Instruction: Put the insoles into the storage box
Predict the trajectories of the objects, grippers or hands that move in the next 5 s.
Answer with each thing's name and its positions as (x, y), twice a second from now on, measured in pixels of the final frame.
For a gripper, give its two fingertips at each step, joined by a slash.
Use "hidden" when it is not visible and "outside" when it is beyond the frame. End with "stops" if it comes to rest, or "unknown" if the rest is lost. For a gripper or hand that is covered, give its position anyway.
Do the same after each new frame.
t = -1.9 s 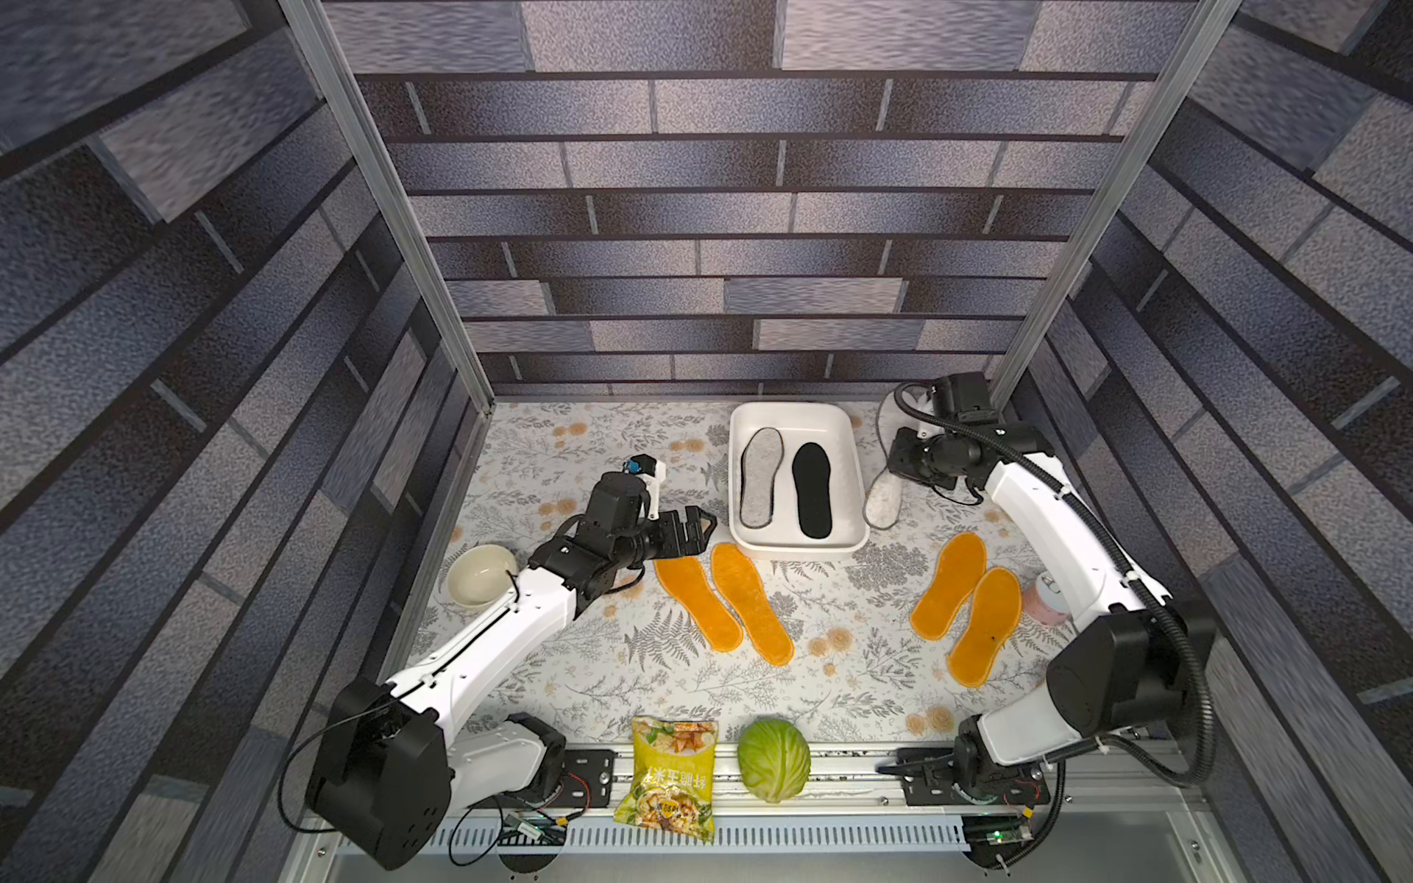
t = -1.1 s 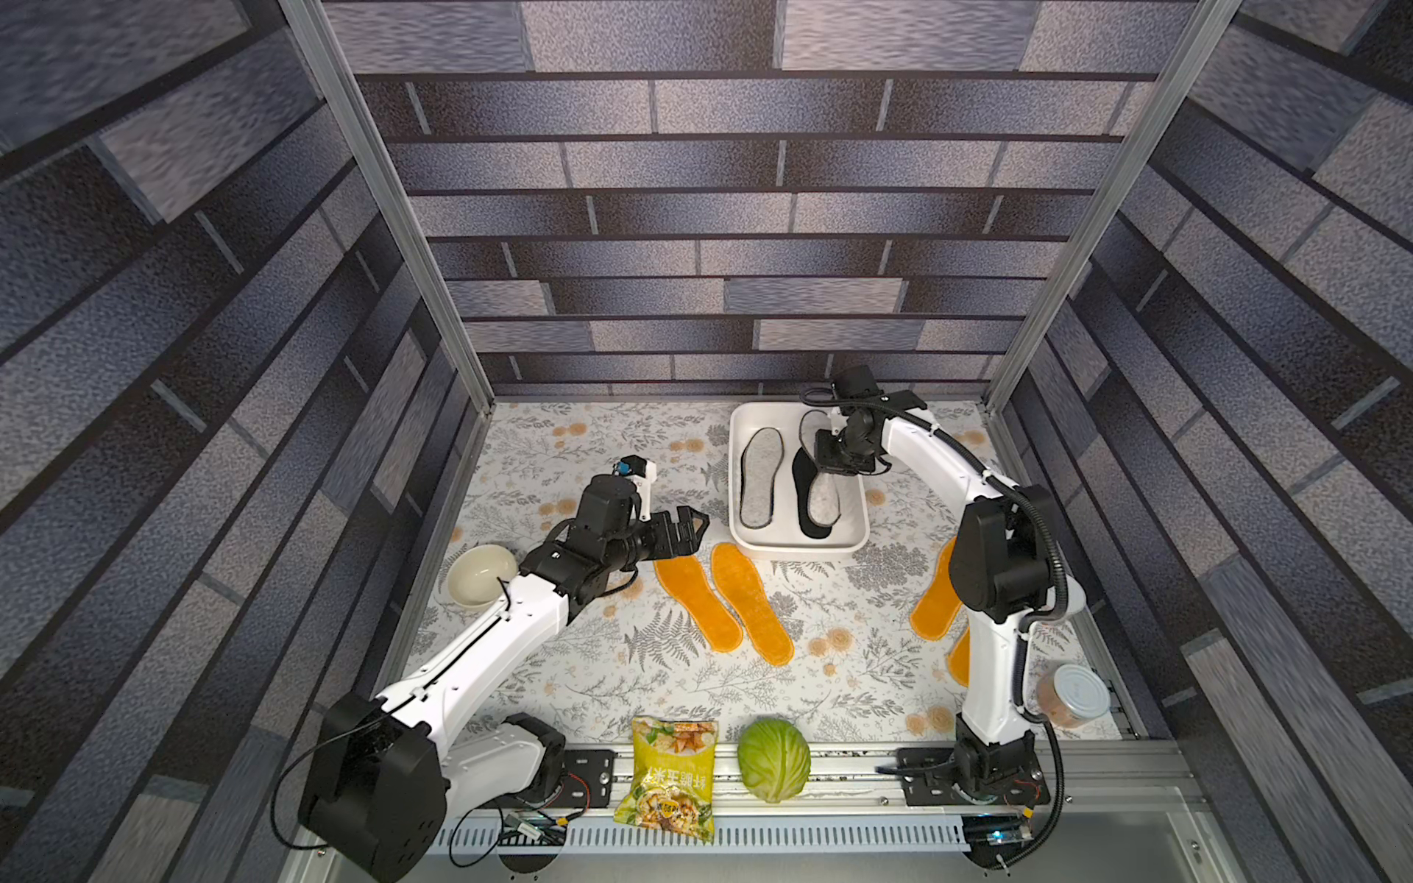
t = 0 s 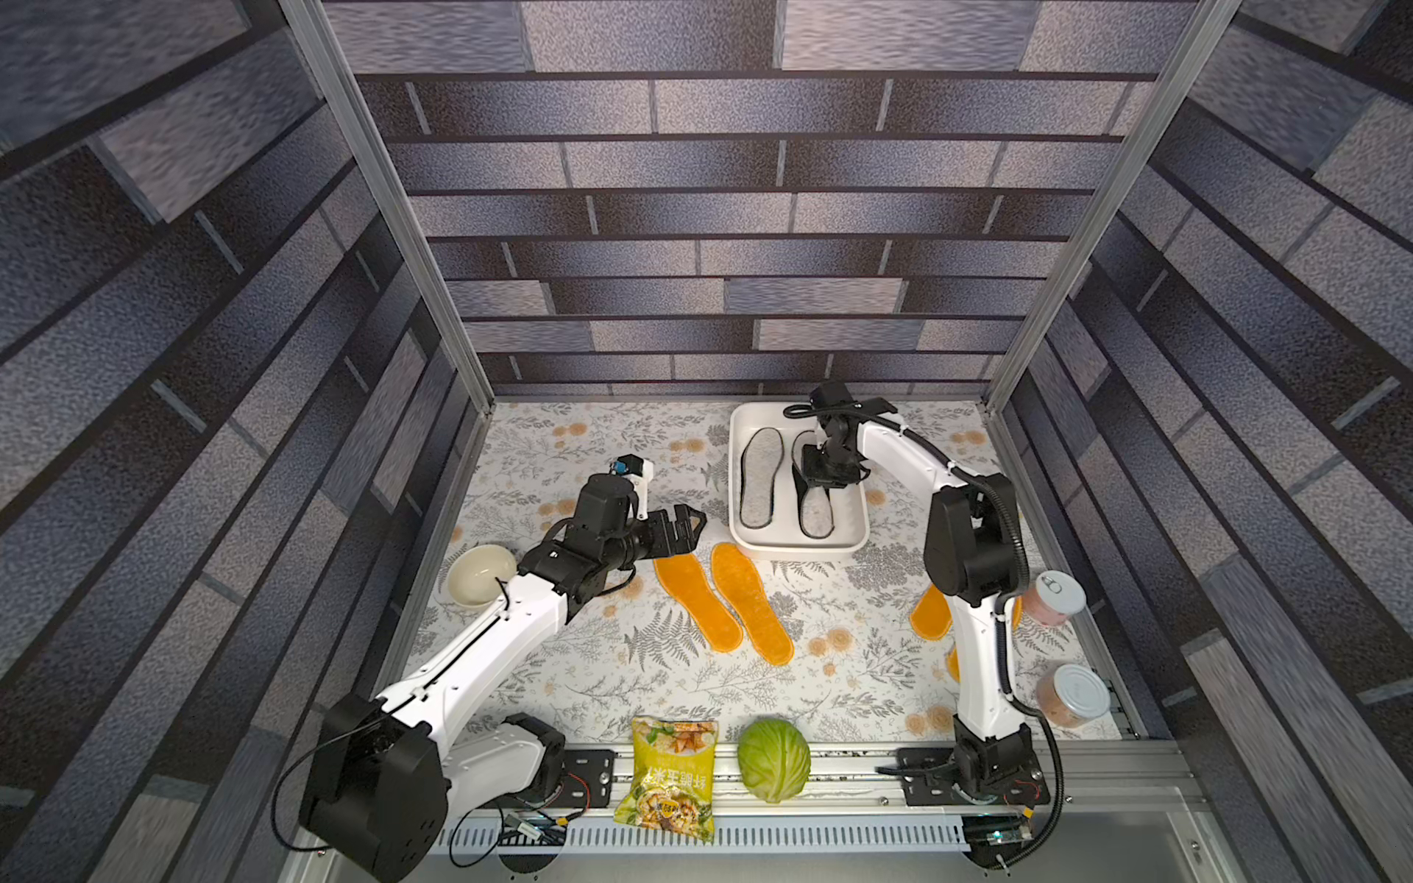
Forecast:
robot's left gripper: (658, 525)/(704, 519) (658, 525)/(704, 519) (657, 525)/(704, 518) (657, 526)/(704, 519) (657, 526)/(703, 519) (657, 526)/(703, 519) (656, 526)/(703, 519) (656, 526)/(702, 519) (657, 527)/(703, 519) (649, 527)/(691, 512) (643, 550)/(684, 527)
robot's right gripper: (812, 483)/(822, 484) (814, 486)/(825, 487) (812, 484)/(824, 485) (810, 488)/(823, 490) (808, 486)/(824, 488) (808, 486)/(824, 488) (809, 486)/(827, 488) (807, 486)/(829, 488) (804, 481)/(831, 483) (800, 452)/(829, 456) (769, 499)/(797, 497)

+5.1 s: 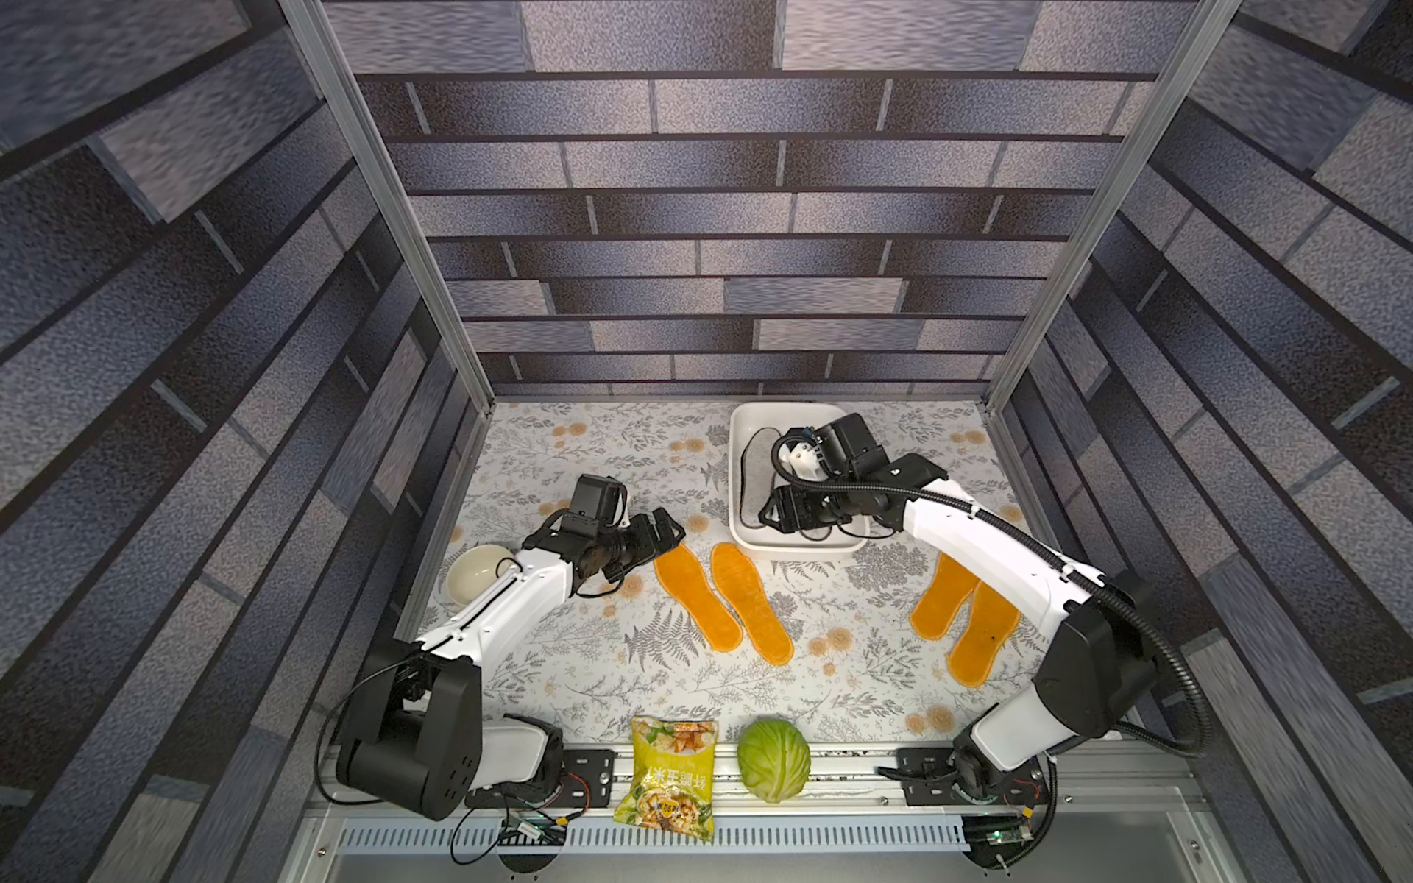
orange insole: (698, 598) (698, 598) (698, 598) (698, 598) (699, 596) (699, 593) (697, 592) (695, 593) (694, 584) (692, 546) (733, 498)
robot's left gripper: (641, 557)/(682, 533) (615, 574)/(650, 539) (609, 573)/(641, 536) stops
robot's right gripper: (759, 520)/(786, 515) (695, 585)/(725, 570) (683, 595)/(717, 579) (682, 611)/(715, 594) (686, 608)/(713, 594) (693, 605)/(707, 597) (692, 601)/(703, 595) (692, 597)/(698, 594) (693, 593)/(696, 591) (684, 557)/(687, 556) (744, 485)/(747, 485)

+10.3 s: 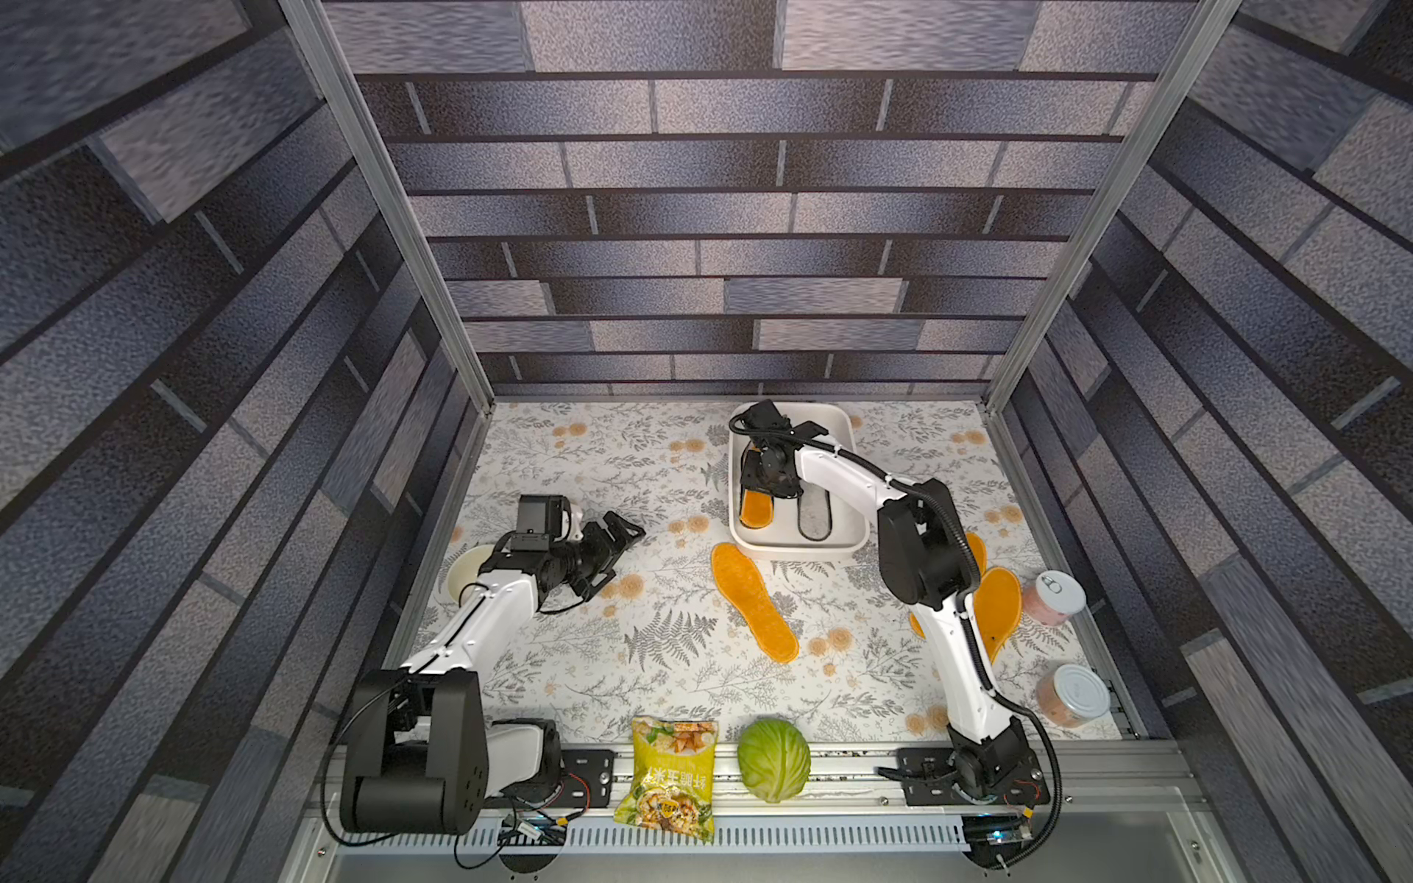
robot's right gripper: (753, 481)/(771, 486) (751, 473)/(780, 480) (757, 458)/(792, 464) (777, 504)/(827, 506) (773, 562)/(819, 555) (742, 600)/(786, 580) (741, 616)/(783, 595) (740, 620)/(778, 601) (741, 613)/(765, 602) stops

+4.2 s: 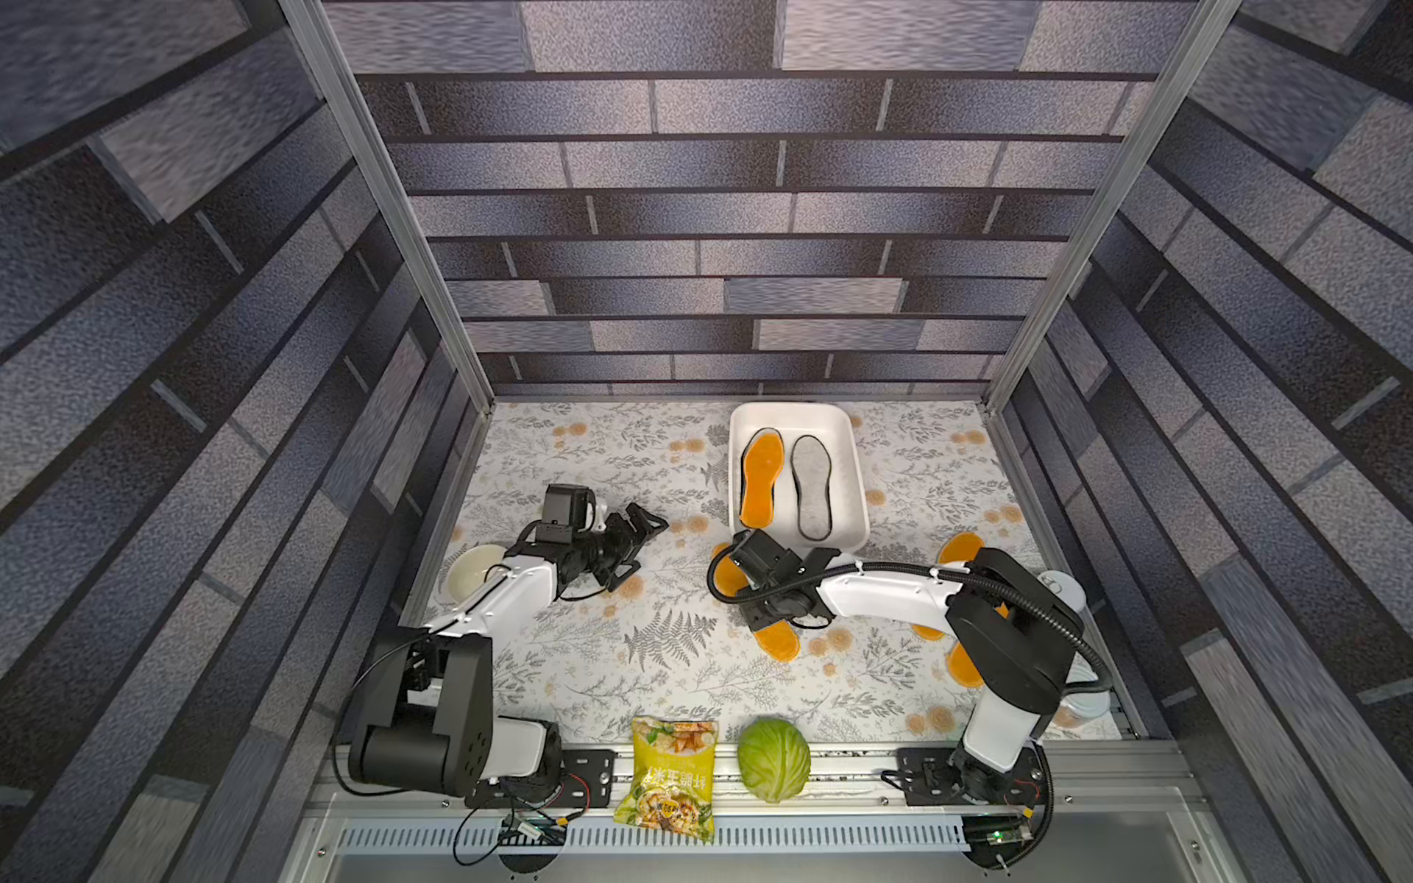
orange insole: (753, 600) (752, 600) (751, 600) (750, 600) (749, 597) (747, 592) (743, 579) (737, 556) (778, 498) (812, 472) (811, 482)
robot's right gripper: (742, 613)/(763, 603) (741, 612)/(759, 603) (741, 609)/(756, 603) (743, 607)/(753, 602) (744, 606)/(751, 602) (745, 603)/(749, 601) (740, 585)/(743, 584) (736, 564)/(739, 562) (762, 503)/(765, 502) (810, 471)/(813, 472) (811, 479)/(814, 479)

